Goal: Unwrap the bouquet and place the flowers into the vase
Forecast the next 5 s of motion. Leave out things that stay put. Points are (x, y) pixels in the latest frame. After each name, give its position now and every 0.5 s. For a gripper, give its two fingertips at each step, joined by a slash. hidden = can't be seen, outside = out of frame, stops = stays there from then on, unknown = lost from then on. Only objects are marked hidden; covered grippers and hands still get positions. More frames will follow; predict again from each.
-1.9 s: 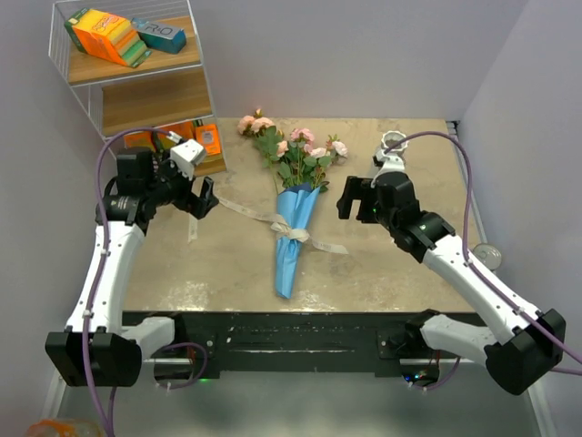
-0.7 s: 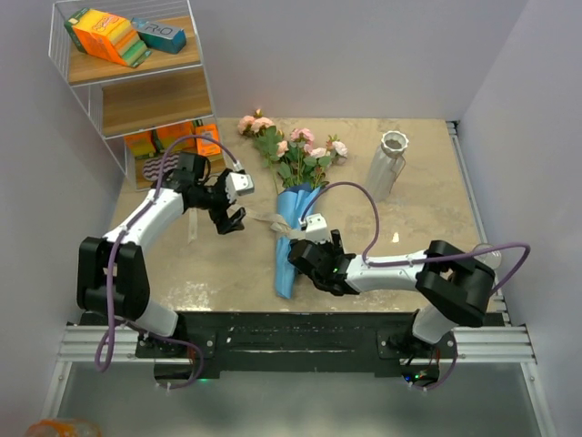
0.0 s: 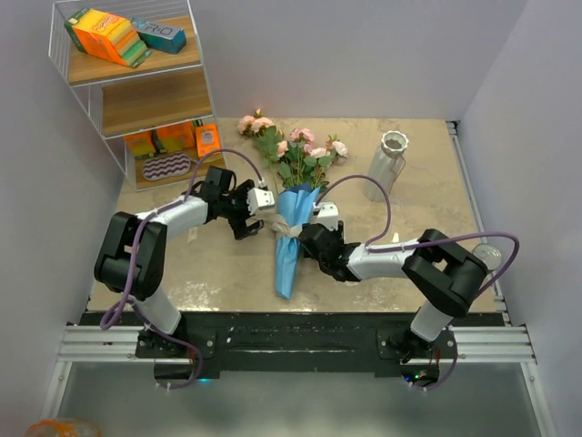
cream ribbon: (277, 227) (277, 227) (277, 227) (276, 227) (277, 227) (280, 232) (276, 238) stops
robot's left gripper: (251, 205)/(257, 232) (260, 199)/(265, 224) (266, 217)/(266, 217) (265, 216)/(265, 216) (263, 218)/(263, 218) (244, 190)/(244, 190) (196, 190)/(196, 190) (209, 172)/(227, 201) (278, 192)/(288, 219) (296, 194)/(307, 219) (277, 170)/(290, 195)
robot's right gripper: (310, 242)/(329, 240) (316, 243)/(326, 243) (311, 244)/(340, 240) (303, 238)/(330, 231) (315, 235)/(315, 235) (342, 229)/(342, 229) (380, 227)/(384, 229) (370, 209)/(402, 221) (332, 225)/(352, 229) (322, 237)/(333, 239) (319, 227)/(341, 232)

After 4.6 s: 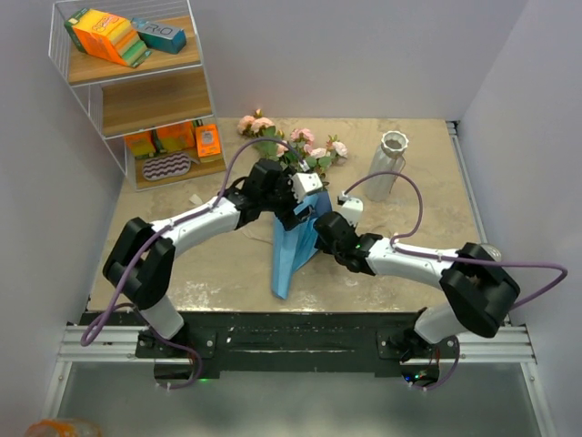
blue wrapping paper: (298, 231) (298, 231) (298, 231) (298, 231) (297, 237) (302, 231) (288, 225) (288, 228) (283, 228) (285, 231) (277, 235)
robot's left gripper: (293, 193)/(305, 218) (281, 169)/(293, 195) (281, 185)/(285, 197) (287, 186)/(289, 195) (288, 196)/(289, 199) (292, 190)/(292, 190) (291, 169)/(291, 169) (289, 170)/(289, 170) (268, 201)/(268, 201) (257, 251)/(257, 251) (229, 267)/(229, 267)
robot's right gripper: (320, 236)/(334, 239) (320, 227)/(342, 231) (331, 223)/(352, 227) (340, 225)/(361, 229) (342, 225)/(363, 229) (347, 229)/(365, 232) (342, 232)/(365, 237) (337, 231)/(361, 235) (332, 201)/(359, 204) (324, 192)/(352, 192) (317, 200)/(341, 195)

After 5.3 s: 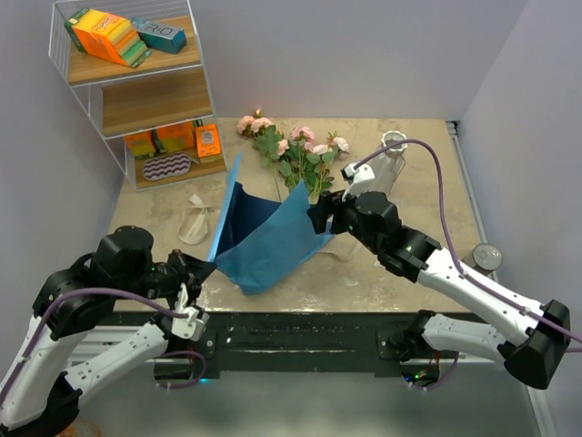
blue wrapping paper: (268, 235) (263, 235) (265, 235) (269, 238) (277, 247) (281, 276) (287, 318) (288, 333) (282, 334) stops
robot's left gripper: (216, 267)/(216, 267) (206, 269)/(206, 269) (206, 267)/(206, 267) (208, 264)/(207, 265) (210, 173)/(228, 207) (211, 153)/(238, 190) (217, 148)/(243, 184) (187, 132)/(224, 164) (235, 165)/(256, 199) (235, 163)/(256, 194) (230, 179)/(247, 201)
robot's right gripper: (309, 210)/(333, 203) (282, 213)/(306, 192) (273, 201)/(283, 179) (279, 201)/(279, 201) (274, 268)/(274, 268) (265, 396)/(264, 387) (250, 407)/(250, 357) (287, 296)/(312, 267) (325, 297)/(330, 260) (286, 224)/(300, 214) (296, 210)/(306, 206)

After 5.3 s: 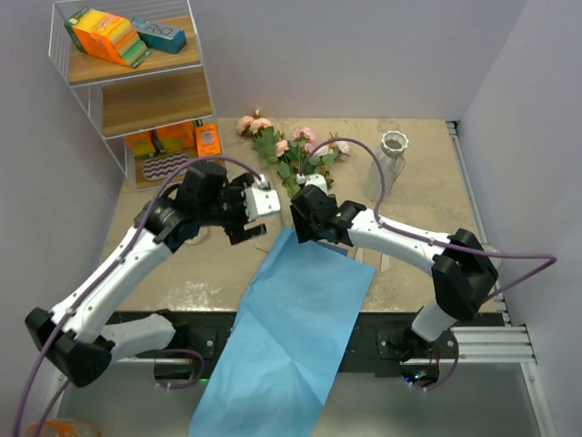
blue wrapping paper: (284, 339) (284, 339) (284, 339) (283, 339) (283, 339) (282, 338) (276, 336) (262, 335) (242, 337) (250, 335) (258, 331)
robot's left gripper: (250, 197)/(258, 229) (250, 198)/(256, 232) (248, 197)/(254, 232) (246, 197)/(253, 232) (244, 196)/(251, 231) (239, 189)/(249, 222) (172, 126)/(202, 145) (95, 103)/(147, 113) (112, 106)/(161, 120) (149, 111)/(189, 133) (145, 111)/(187, 133)
robot's right gripper: (304, 232)/(326, 226) (342, 264)/(369, 266) (349, 276)/(372, 281) (352, 277)/(372, 285) (357, 273)/(363, 276) (346, 249)/(346, 249) (258, 228)/(258, 228) (185, 241)/(186, 241) (197, 249)/(226, 243) (249, 209)/(281, 206) (206, 224)/(234, 222)

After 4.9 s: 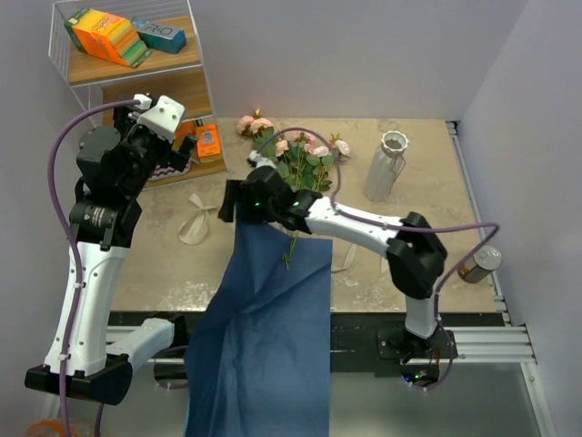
blue wrapping paper: (259, 331) (247, 331) (242, 330) (237, 329) (234, 327) stops
pink rose stem with two blooms: (300, 178) (300, 178) (300, 178) (300, 178) (300, 178) (300, 178) (298, 178) (296, 178) (295, 173) (306, 132) (354, 65)
robot's left gripper: (146, 111)/(187, 133) (142, 111)/(184, 133) (117, 103)/(166, 117) (77, 99)/(134, 101) (181, 111)/(214, 143) (219, 158)/(239, 183) (237, 165)/(259, 183) (227, 173)/(249, 191) (215, 170)/(239, 190) (203, 167)/(229, 185) (200, 165)/(226, 182)
robot's right gripper: (220, 216)/(249, 215) (156, 206)/(184, 201) (181, 197)/(210, 191) (176, 165)/(204, 158) (258, 137)/(290, 138) (291, 179)/(301, 178) (289, 188)/(302, 187) (294, 185)/(302, 185) (296, 184)/(297, 184) (304, 146)/(305, 146) (359, 81)/(360, 81)

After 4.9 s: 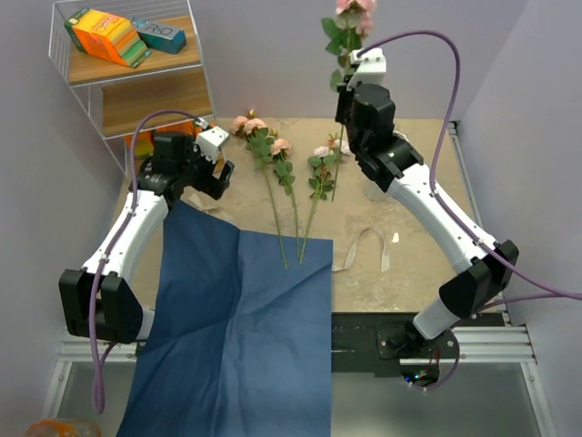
pink rose stem with two blooms: (346, 68) (405, 46) (444, 35) (446, 44) (435, 53) (405, 109) (409, 109) stops
robot's left gripper: (202, 166)/(227, 184) (195, 159)/(222, 175) (195, 163)/(221, 178) (197, 165)/(220, 181) (197, 166)/(220, 183) (196, 164)/(218, 182) (194, 160)/(217, 179) (192, 158)/(216, 177) stops
robot's right gripper: (348, 91)/(349, 91) (419, 39)/(420, 40) (452, 37)/(453, 37) (449, 49)/(451, 50) (434, 62)/(436, 62) (401, 79)/(435, 89) (395, 61)/(437, 72) (308, 98)/(351, 96) (281, 189)/(307, 185) (309, 187)/(330, 190) (315, 193)/(318, 193)

